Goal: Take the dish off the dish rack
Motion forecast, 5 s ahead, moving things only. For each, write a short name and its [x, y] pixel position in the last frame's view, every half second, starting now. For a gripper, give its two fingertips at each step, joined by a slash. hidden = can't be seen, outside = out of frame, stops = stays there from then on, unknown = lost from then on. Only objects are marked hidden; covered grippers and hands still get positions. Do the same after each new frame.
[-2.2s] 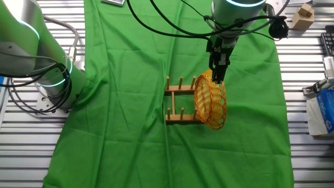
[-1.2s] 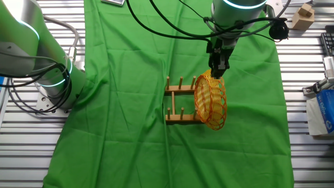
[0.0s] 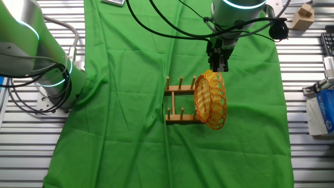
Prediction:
gripper: [213, 68]/[213, 68] [213, 68]/[213, 68] [213, 68]/[213, 68] [212, 68]/[212, 68] [213, 74]/[213, 74] [214, 80]/[215, 84] [209, 80]/[215, 91] [206, 80]/[214, 94] [204, 77]/[216, 98] [203, 80]/[214, 96] [202, 81]/[214, 95]

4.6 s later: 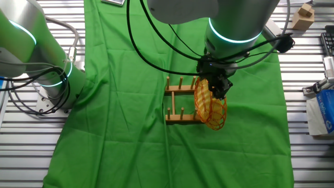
gripper: [203, 80]/[214, 95] [202, 81]/[214, 94] [199, 80]/[214, 91] [198, 78]/[215, 87] [199, 77]/[215, 87] [199, 76]/[214, 88] [200, 75]/[213, 89] [199, 76]/[214, 87] [198, 79]/[216, 85] [202, 82]/[220, 84] [205, 86]/[223, 88]

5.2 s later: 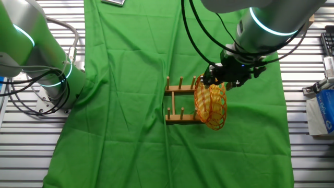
gripper: [208, 87]/[226, 88] [211, 88]/[229, 89] [211, 89]/[229, 88] [208, 89]/[232, 87] [208, 88]/[228, 86] [203, 86]/[227, 84] [205, 86]/[228, 83] [210, 88]/[228, 85] [206, 90]/[230, 85] stops

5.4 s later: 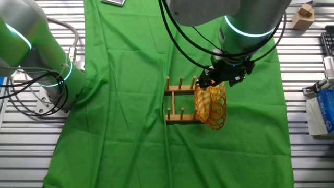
gripper: [206, 88]/[229, 85] [206, 88]/[230, 85] [206, 87]/[229, 85] [206, 88]/[229, 85] [207, 87]/[231, 85] [206, 87]/[229, 85] [202, 88]/[226, 86] [202, 90]/[225, 88] [203, 91]/[226, 88] [205, 91]/[222, 89] [208, 91]/[219, 90]

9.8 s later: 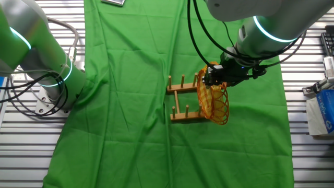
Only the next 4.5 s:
orange woven basket dish: [213, 93] [213, 93] [212, 93] [213, 92] [214, 92] [216, 92] [217, 92] stops
gripper: [209, 86]/[220, 87] [208, 87]/[220, 87] [208, 87]/[219, 88] [208, 87]/[220, 87] [209, 87]/[221, 88] [211, 88]/[223, 89] [212, 87]/[224, 89] [214, 87]/[226, 88] [214, 84]/[226, 86] [216, 81]/[228, 83]

